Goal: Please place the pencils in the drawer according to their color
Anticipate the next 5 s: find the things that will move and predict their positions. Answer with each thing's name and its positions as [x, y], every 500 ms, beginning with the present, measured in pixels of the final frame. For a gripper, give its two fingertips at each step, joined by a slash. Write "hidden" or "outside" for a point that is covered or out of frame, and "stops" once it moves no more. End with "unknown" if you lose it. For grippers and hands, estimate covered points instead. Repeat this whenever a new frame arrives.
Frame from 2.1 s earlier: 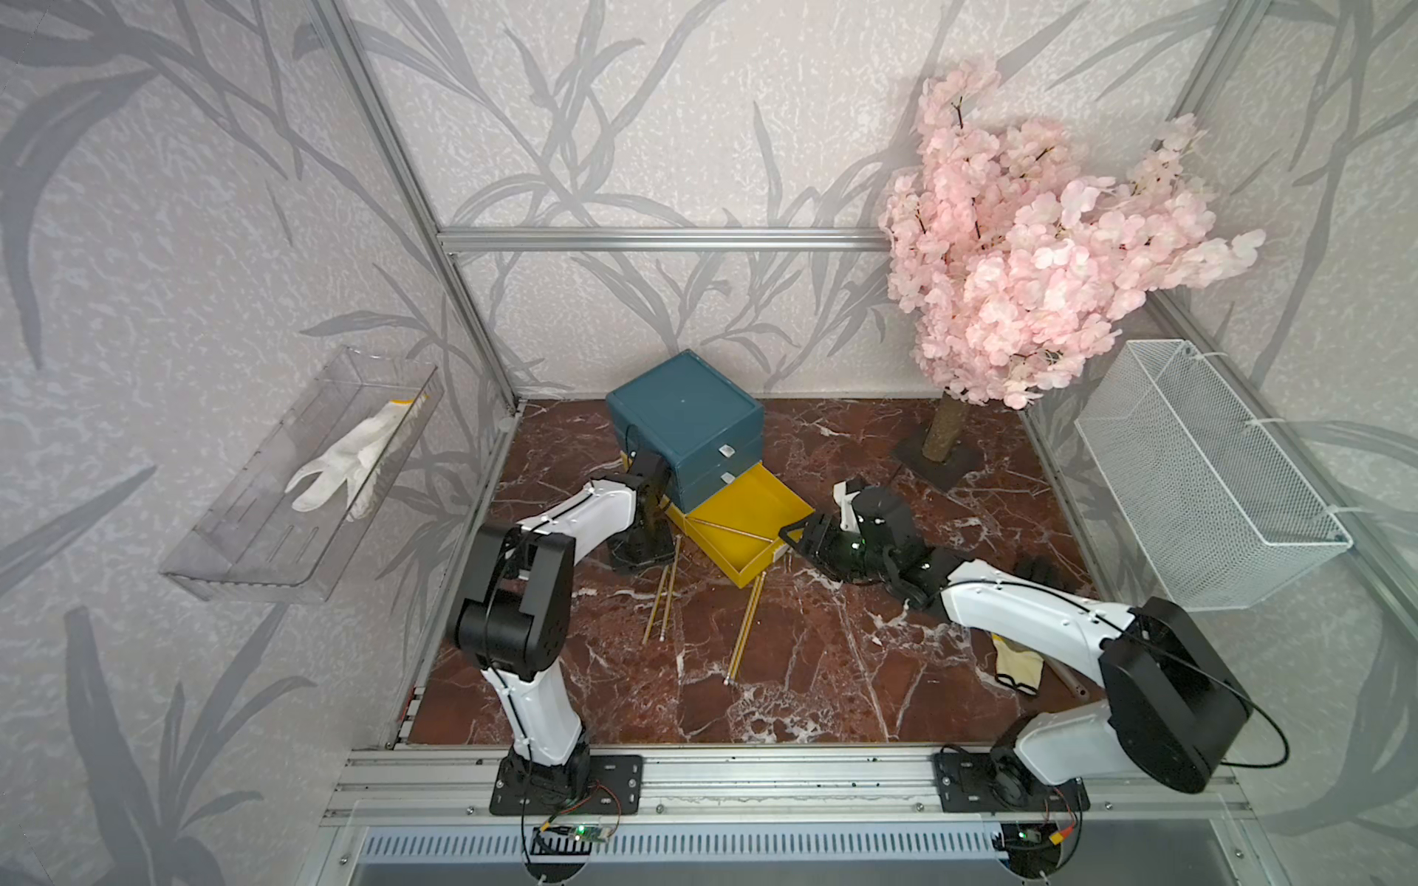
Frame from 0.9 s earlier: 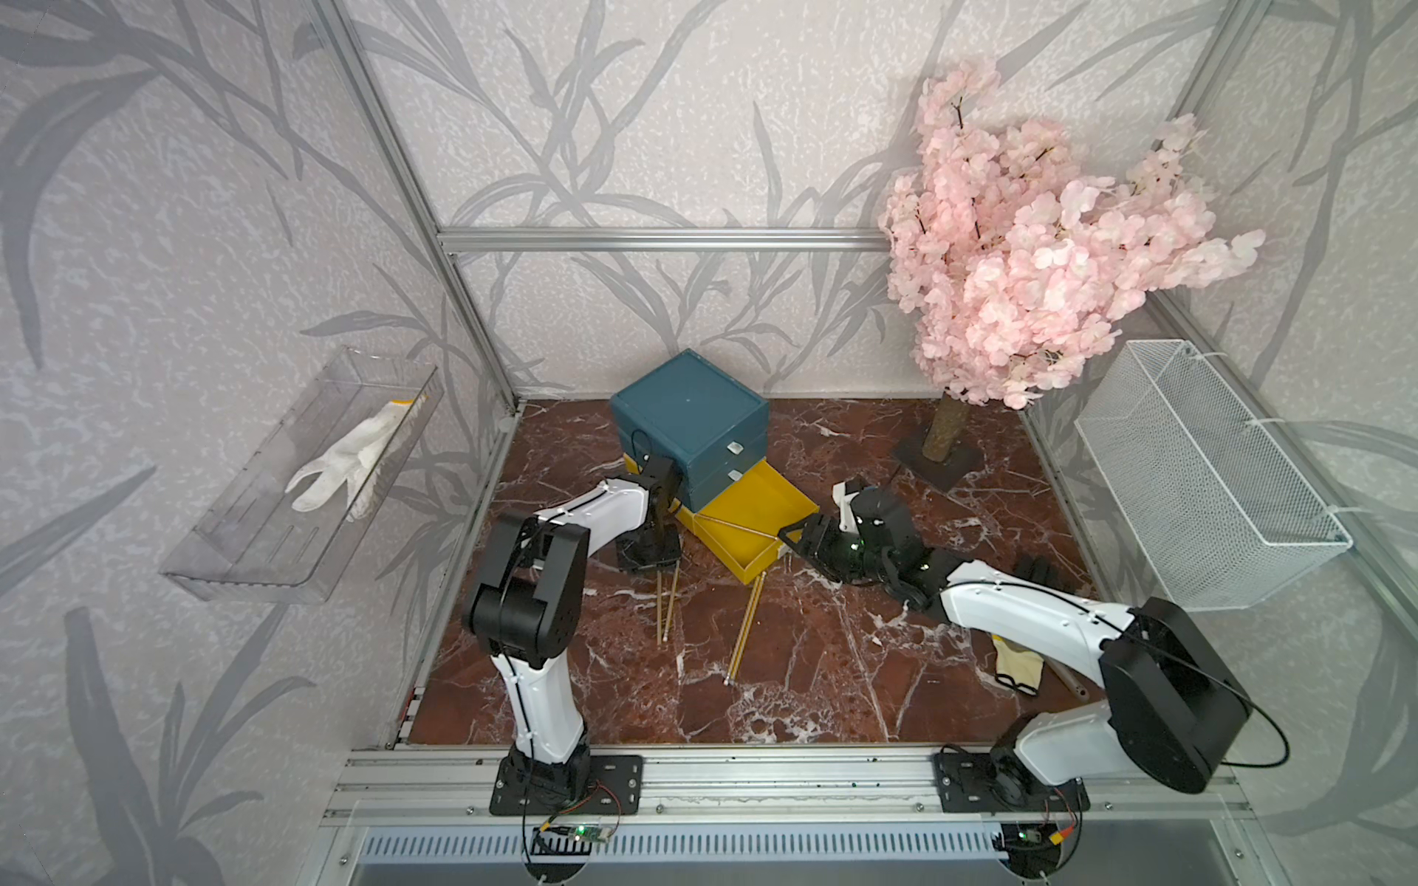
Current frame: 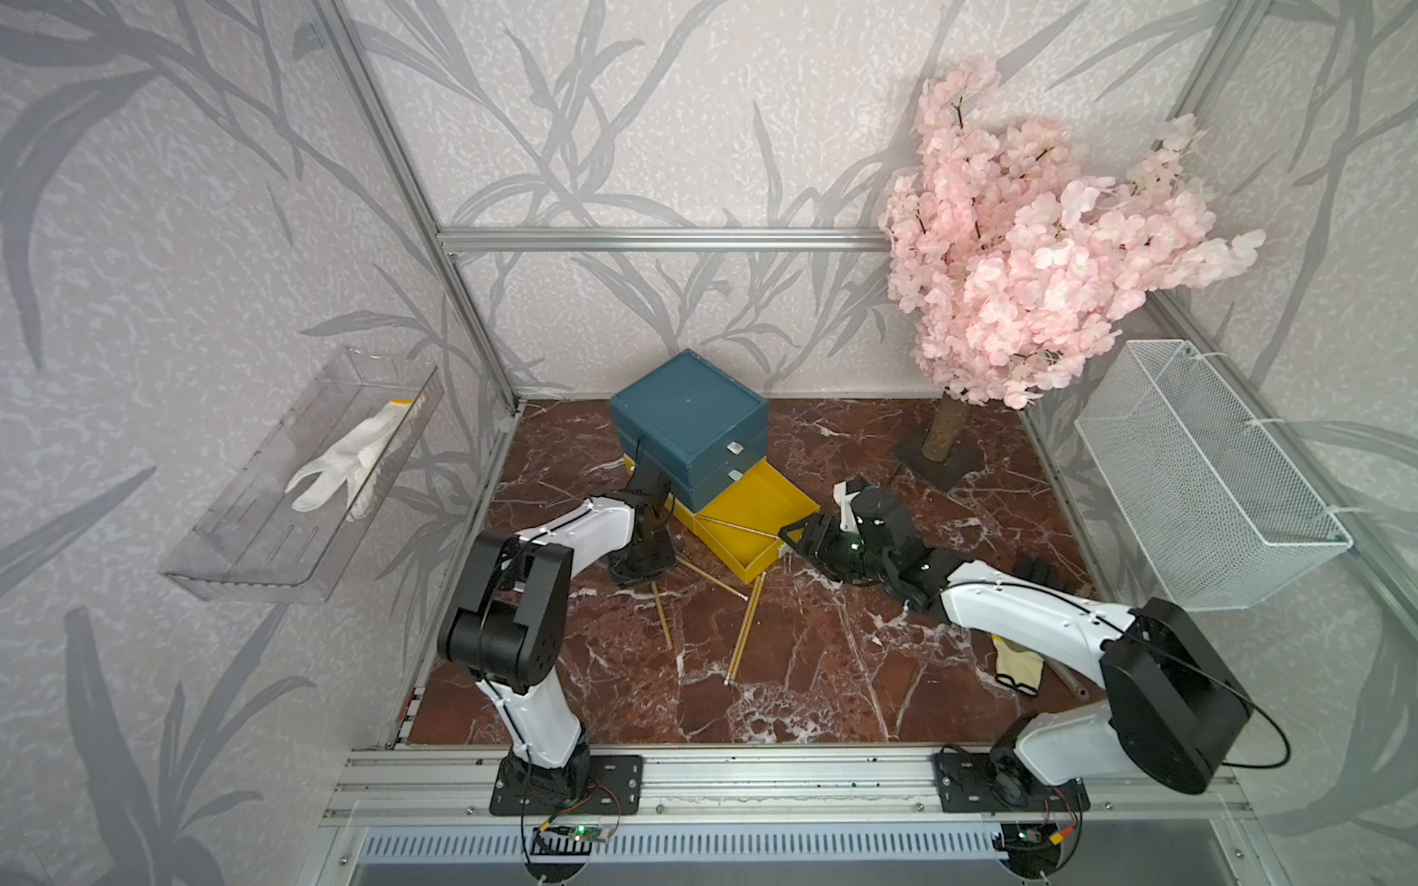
yellow pencil: [660, 602] [662, 602] [705, 558] [732, 531] [747, 516] [756, 517] [758, 523] stops
robot's left gripper: [651, 578]/[654, 578] [654, 572]/[657, 571] [698, 527]/[701, 526] [744, 476]/[747, 476] [757, 471]/[759, 471] [751, 484]/[764, 485] [739, 482]/[773, 484] [662, 529]/[705, 514] [647, 571]/[671, 539] [659, 563]/[674, 536] [660, 571]/[672, 549]
robot's right gripper: [779, 533]/[798, 548] [779, 533]/[798, 548] [788, 524]/[806, 541] [805, 528]/[822, 546] [809, 530]/[826, 548] [809, 530]/[826, 548] [810, 532]/[828, 549] [806, 536]/[825, 553] [793, 545]/[813, 562] stops

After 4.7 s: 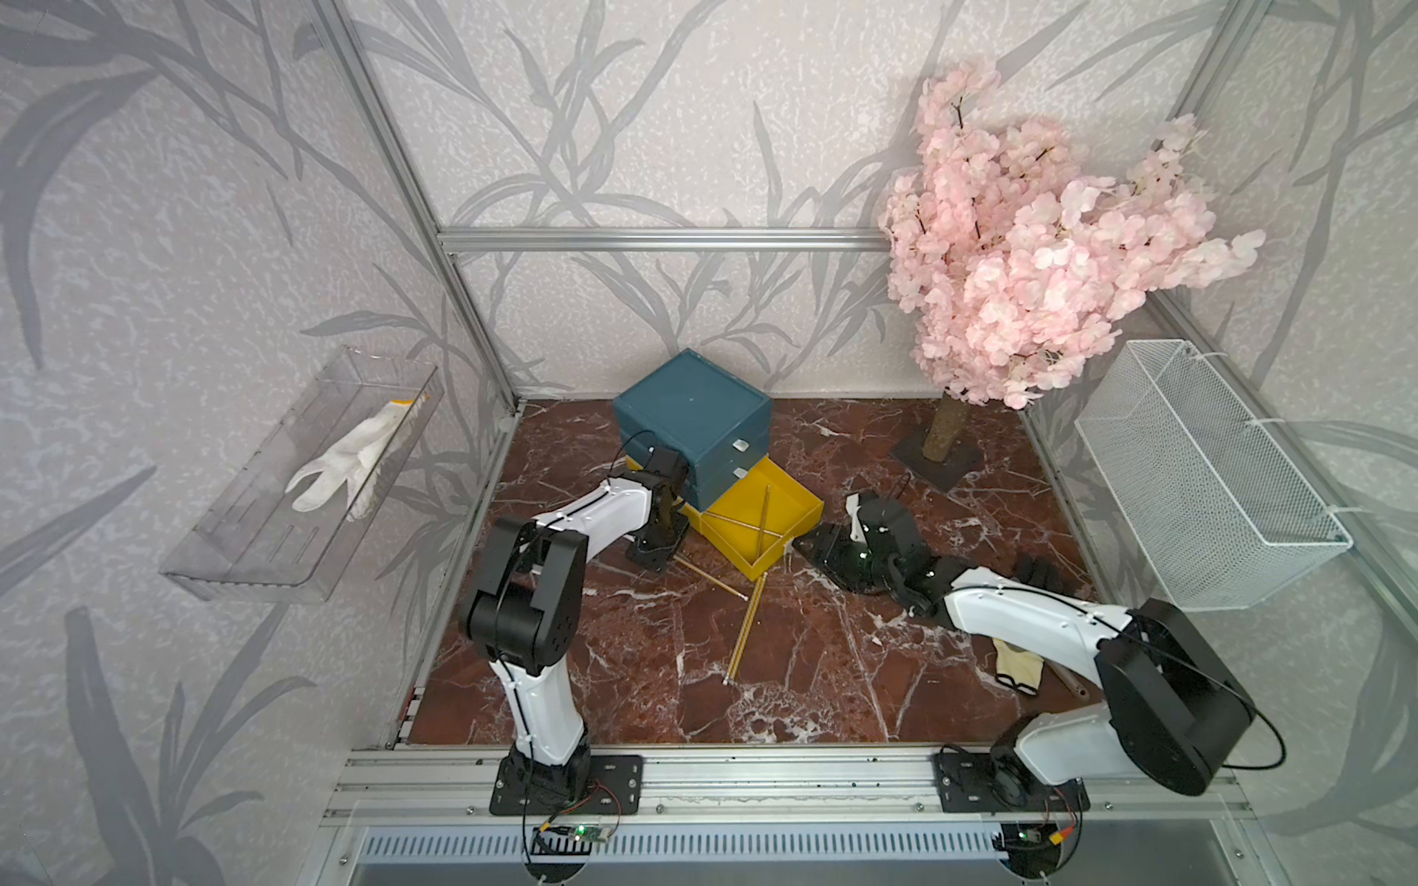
yellow pencil: [707, 574] [707, 578] [705, 582] [698, 585] [694, 583] [739, 524] [766, 494] [767, 509] stops
robot's left gripper: [659, 570]/[674, 545] [661, 572]/[671, 555] [665, 567]/[666, 565] [659, 565]/[660, 563] [660, 542]/[662, 541] [726, 451]/[728, 450] [766, 432]/[768, 432] [773, 457]/[775, 457] [757, 467]/[785, 470] [755, 451]/[792, 453] [704, 555]/[744, 562]
robot's right gripper: [793, 543]/[812, 559] [796, 540]/[815, 557] [801, 536]/[820, 553] [801, 538]/[820, 555] [808, 533]/[826, 551] [813, 528]/[830, 546] [816, 523]/[833, 543] [819, 525]/[836, 544] [821, 529]/[838, 548] [819, 536]/[838, 554] [808, 561]/[831, 577]

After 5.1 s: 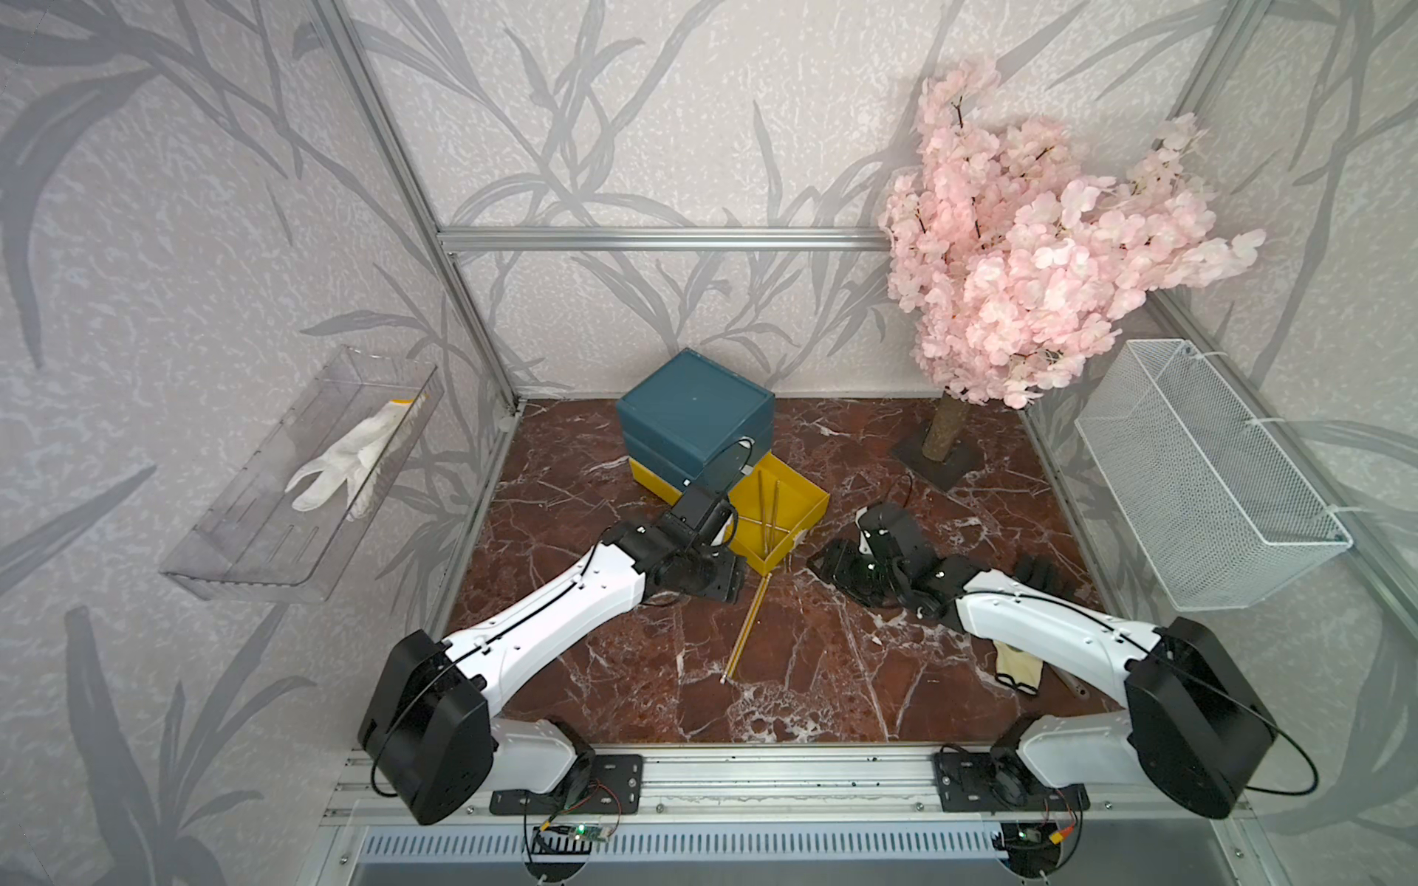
yellow pencil: [742, 629] [742, 629] [742, 629] [741, 629] [737, 629] [730, 631] [722, 636] [743, 573] [757, 530] [763, 509] [757, 518]
robot's left gripper: [703, 576]/[743, 585] [715, 611]/[750, 623] [713, 619]/[745, 631] [714, 623]/[742, 635] [718, 624]/[739, 634] [731, 634]/[733, 635] [720, 648]/[722, 649] [729, 589]/[731, 589] [780, 499]/[782, 499] [769, 495]/[771, 495] [750, 510]/[782, 515]

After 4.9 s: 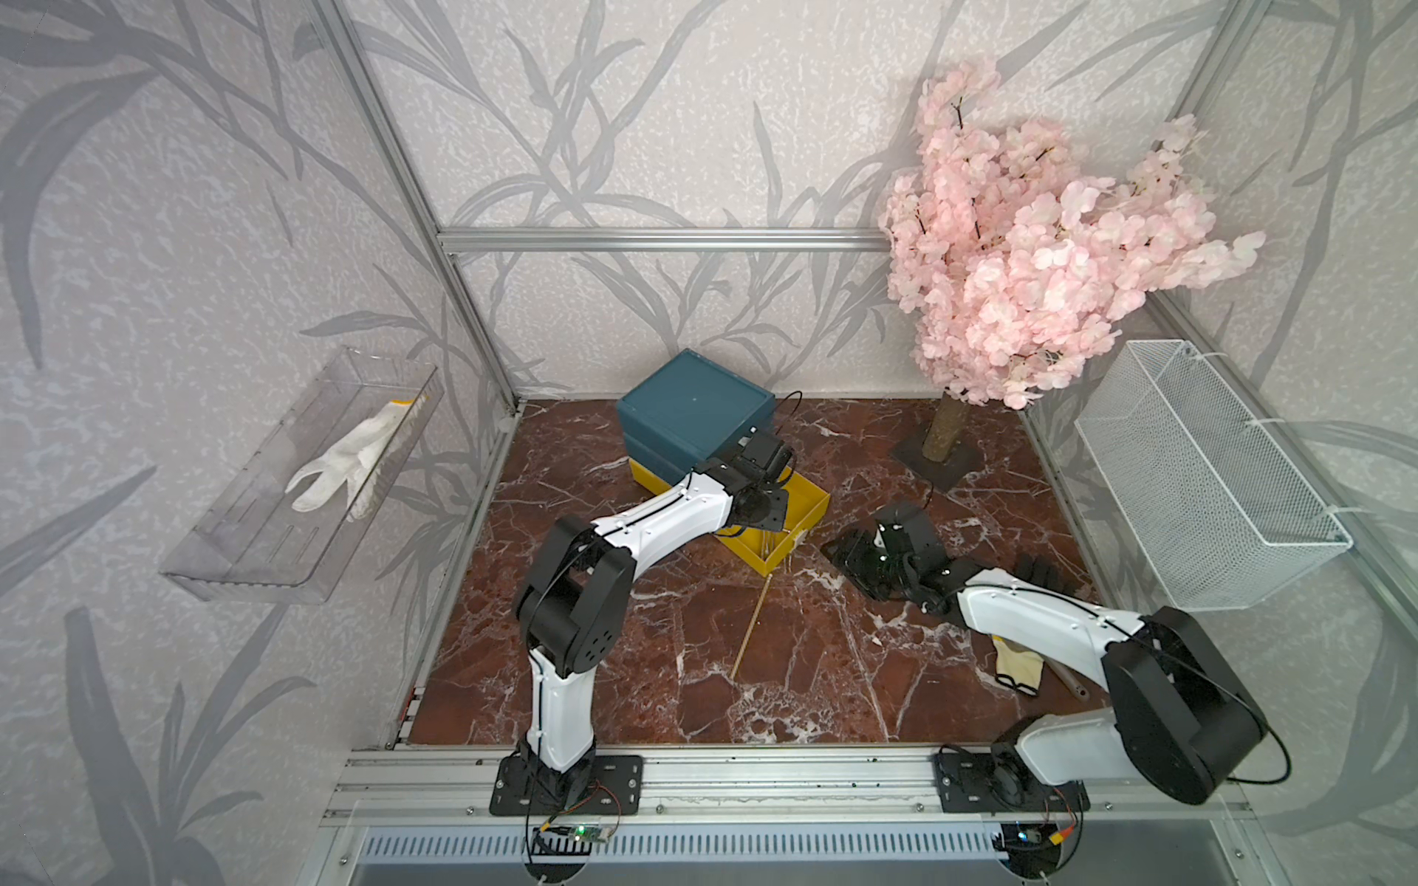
yellow pencil: [749, 627] [749, 627] [749, 627] [749, 627] [749, 627] [751, 627] [754, 630] [768, 587] [773, 514] stops
robot's left gripper: [753, 510]/[778, 514] [750, 492]/[786, 498] [717, 594]/[753, 606] [729, 622]/[758, 636] [733, 632]/[753, 643] [743, 644]/[747, 646] [750, 652]/[752, 653] [757, 620]/[758, 620] [776, 504]/[778, 504] [775, 500]/[777, 500] [754, 527]/[772, 529]

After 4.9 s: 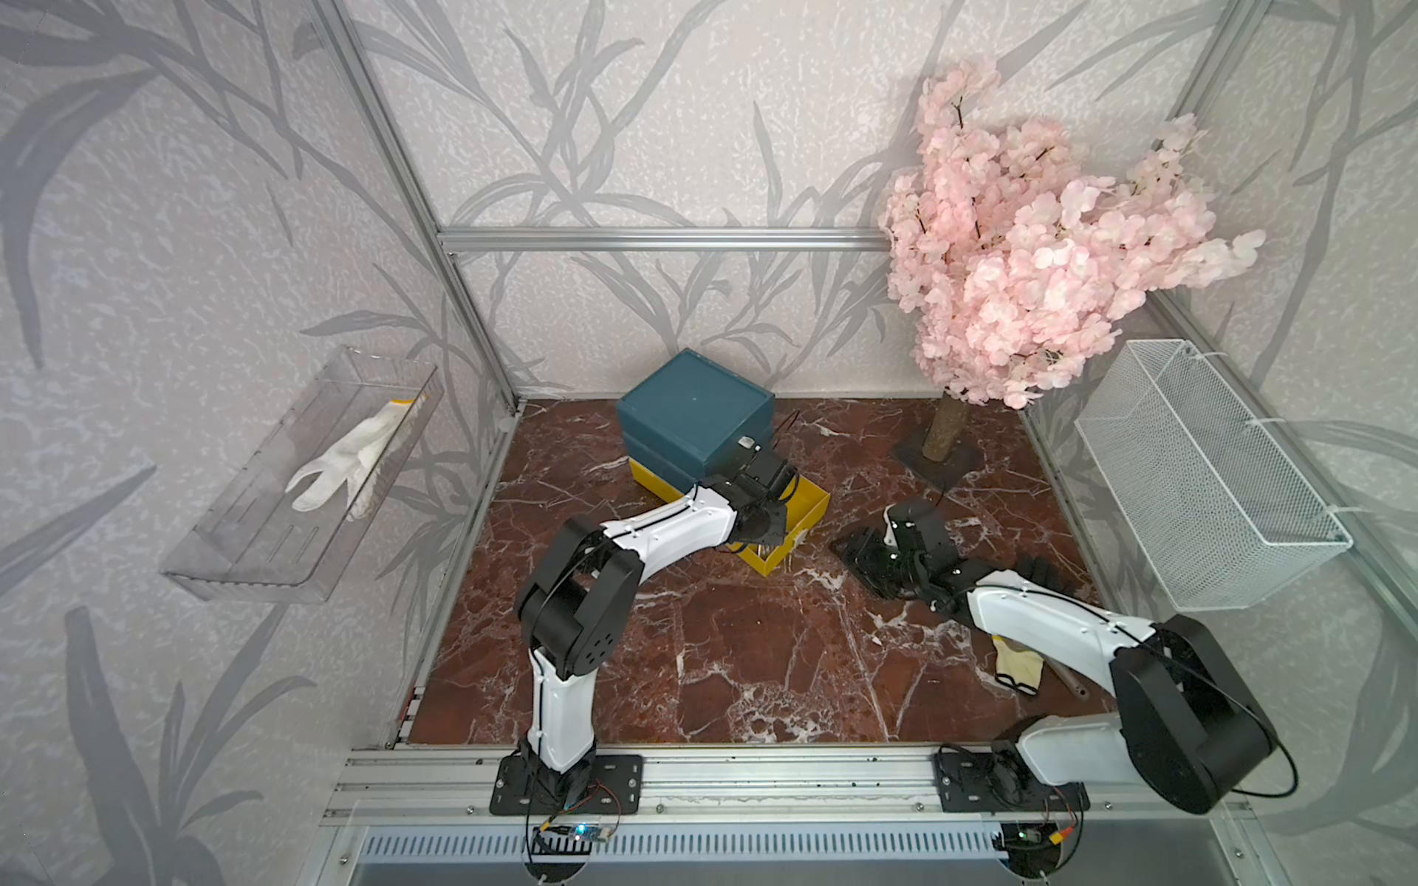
yellow drawer: [758, 512] [758, 512] [758, 512] [752, 507] [718, 485] [703, 476] stops
robot's left gripper: [760, 527]/[766, 528] [760, 481]/[807, 485] [678, 381]/[732, 376] [631, 411]/[680, 406] [633, 414]/[681, 407] [634, 413]/[682, 406] [640, 409]/[695, 403] [603, 391]/[669, 382] [560, 484]/[623, 472] [533, 514]/[590, 496] [533, 516]/[590, 500]
robot's right gripper: [831, 546]/[849, 566] [827, 548]/[846, 568] [820, 552]/[830, 566] [806, 543]/[808, 545] [761, 505]/[762, 507] [743, 499]/[744, 501] [776, 499]/[781, 510] [844, 483]/[879, 506] [933, 512]/[987, 531] [965, 533]/[1021, 553] [961, 510]/[1018, 525]

